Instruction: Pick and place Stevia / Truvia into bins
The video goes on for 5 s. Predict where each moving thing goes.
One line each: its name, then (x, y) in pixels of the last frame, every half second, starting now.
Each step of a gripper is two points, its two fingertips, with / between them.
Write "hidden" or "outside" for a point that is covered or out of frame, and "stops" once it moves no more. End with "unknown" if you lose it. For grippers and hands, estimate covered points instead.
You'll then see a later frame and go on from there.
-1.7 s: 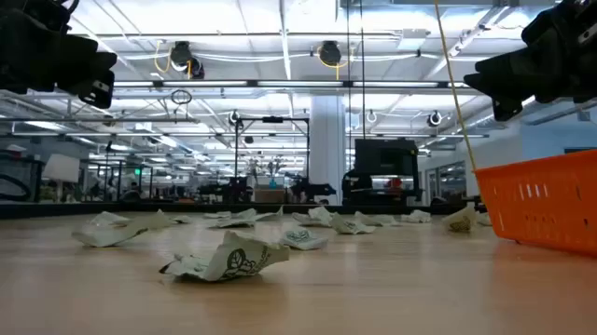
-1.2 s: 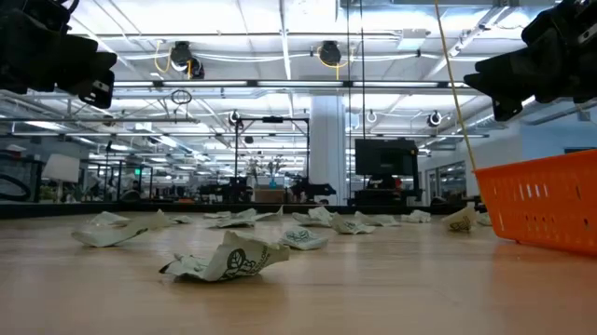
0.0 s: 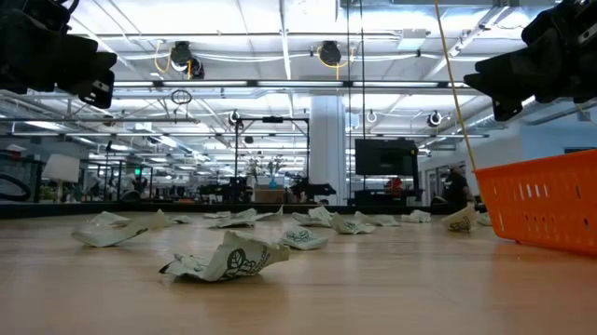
robot's left gripper: (113, 56)/(93, 44) (113, 56)/(93, 44) (113, 56)/(93, 44) (113, 56)/(93, 44) (113, 54)/(93, 43) outside outside outside outside (145, 35)/(139, 19) outside
robot's right gripper: (478, 90)/(468, 99) (478, 89)/(468, 98) (478, 89)/(468, 98) (478, 89)/(468, 98) (478, 90)/(468, 99) (478, 90)/(468, 99) (477, 72)/(467, 82) (469, 106)/(462, 115) (476, 163)/(474, 166) (479, 179)/(481, 179) (491, 199)/(496, 200)

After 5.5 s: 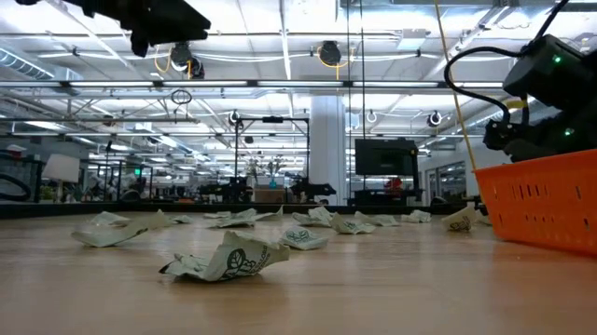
crumpled green sweetener packet: (486, 218) (467, 173) hidden hidden hidden hidden hidden hidden hidden hidden hidden
crumpled green sweetener packet: (416, 217) (416, 217) (416, 217) (416, 217) (416, 217) (416, 217) (416, 217) (415, 217) (412, 217) (408, 180) (480, 118)
robot's left gripper: (211, 37)/(214, 28) (223, 67)/(227, 59) (224, 68)/(228, 59) (223, 69)/(228, 61) (223, 69)/(228, 61) (225, 69)/(231, 59) (231, 80)/(238, 71) (231, 84)/(237, 75) (230, 84)/(237, 77) (224, 100)/(231, 93) (224, 100)/(231, 93)
robot's right gripper: (496, 222)/(500, 222) (477, 203)/(477, 203) (488, 106)/(488, 106) outside outside (589, 153)/(567, 156) (466, 116)/(457, 112) (416, 183)/(416, 179) (417, 218)/(420, 215) (410, 210)/(410, 210) (488, 97)/(488, 97)

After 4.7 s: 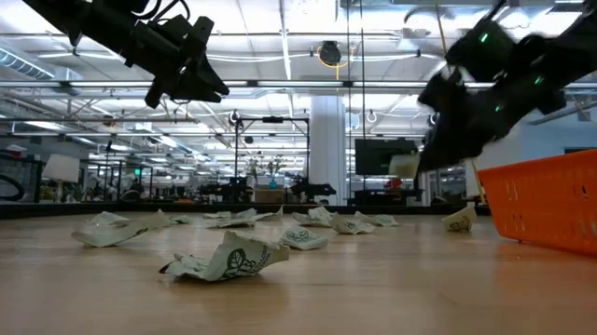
crumpled green sweetener packet: (406, 166) (530, 86) hidden hidden hidden hidden hidden hidden hidden hidden hidden
crumpled green sweetener packet: (109, 220) (109, 220) (109, 220) (109, 220) (109, 220) (109, 220) (109, 220) (109, 220) (109, 220) (110, 220) (134, 205)
robot's left gripper: (224, 100)/(231, 93) (224, 100)/(231, 92) (224, 100)/(231, 92) (224, 100)/(231, 93) (241, 50)/(246, 41) (224, 78)/(232, 75) (152, 140)/(164, 139) (89, 201)/(104, 203) (99, 207)/(114, 208) (95, 218)/(110, 219) (120, 218)/(121, 218)
robot's right gripper: (407, 167)/(407, 167) (512, 101)/(512, 101) (554, 187)/(554, 187) (561, 195)/(552, 194) (552, 139)/(536, 141) (462, 79)/(453, 80) (463, 129)/(452, 126) (457, 118)/(446, 116) (454, 111)/(443, 110) stops

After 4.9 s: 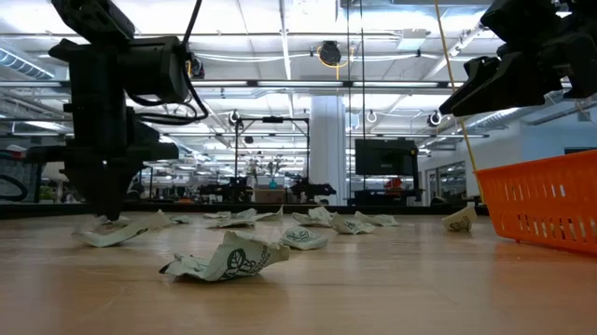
crumpled green sweetener packet: (111, 221) (224, 140) (342, 76) (471, 79) (552, 70) hidden hidden hidden hidden hidden hidden
robot's left gripper: (108, 223)/(114, 223) (245, 138)/(246, 138) (338, 79)/(339, 79) (479, 77)/(480, 76) (553, 91)/(554, 90) (520, 139)/(534, 132) (416, 57)/(423, 51) (356, 114)/(361, 112) (331, 41)/(336, 37) (321, 44)/(325, 40) (320, 45)/(324, 41)
robot's right gripper: (454, 111)/(443, 110) (437, 94)/(432, 99) (429, 78)/(427, 92) (432, 54)/(426, 65) (438, 38)/(431, 51) (438, 35)/(432, 48) (447, 48)/(435, 59) (445, 132)/(436, 137) (420, 178)/(412, 181) (466, 206)/(451, 209) (458, 231)/(452, 231)

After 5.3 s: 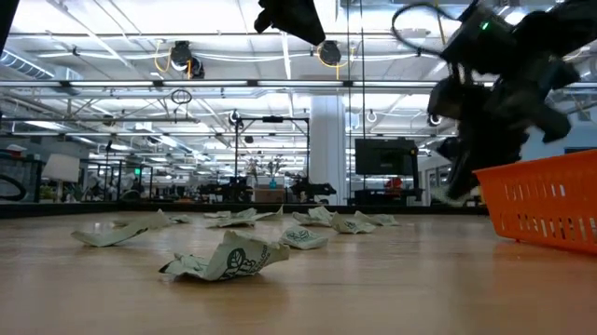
crumpled green sweetener packet: (448, 195) (567, 152) hidden hidden hidden hidden hidden hidden hidden hidden hidden
crumpled green sweetener packet: (377, 220) (377, 220) (377, 220) (377, 220) (377, 220) (377, 201) (428, 133) (580, 109) hidden hidden hidden
robot's left gripper: (320, 45)/(324, 41) (320, 44)/(324, 41) (323, 42)/(327, 38) (316, 32)/(320, 28) (303, 26)/(306, 22) (305, 21)/(308, 17) (306, 12)/(310, 7) (309, 5)/outside (308, 6)/outside outside outside
robot's right gripper: (451, 195)/(450, 195) (580, 161)/(572, 164) (561, 153)/(535, 159) (405, 124)/(395, 125) (386, 221)/(378, 215) (384, 222)/(383, 221) (432, 122)/(431, 122) (594, 143)/(576, 147) (520, 116)/(492, 118) (380, 118)/(374, 116) (327, 192)/(329, 190)

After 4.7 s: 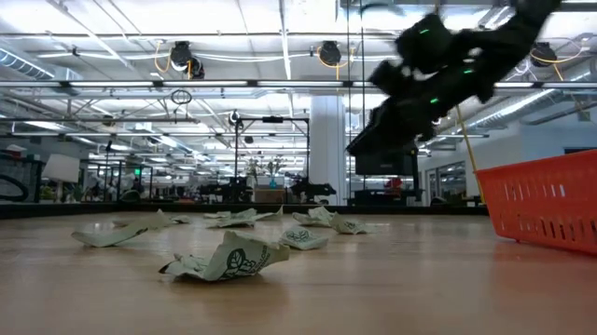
orange plastic basket: (547, 201) (547, 201) (547, 201) (547, 201) (547, 201) (557, 197) (572, 196) (580, 201) (579, 201) (555, 202) (528, 202)
crumpled green sweetener packet: (323, 214) (323, 214) (323, 214) (323, 214) (322, 199) hidden hidden (530, 140) hidden hidden hidden
robot's right gripper: (349, 154)/(347, 152) (322, 200)/(326, 198) (329, 207)/(334, 206) (328, 217)/(332, 216) (327, 207)/(327, 207) (421, 165)/(420, 165) (565, 191)/(563, 191) outside outside (563, 181)/(531, 181) (478, 183)/(461, 179)

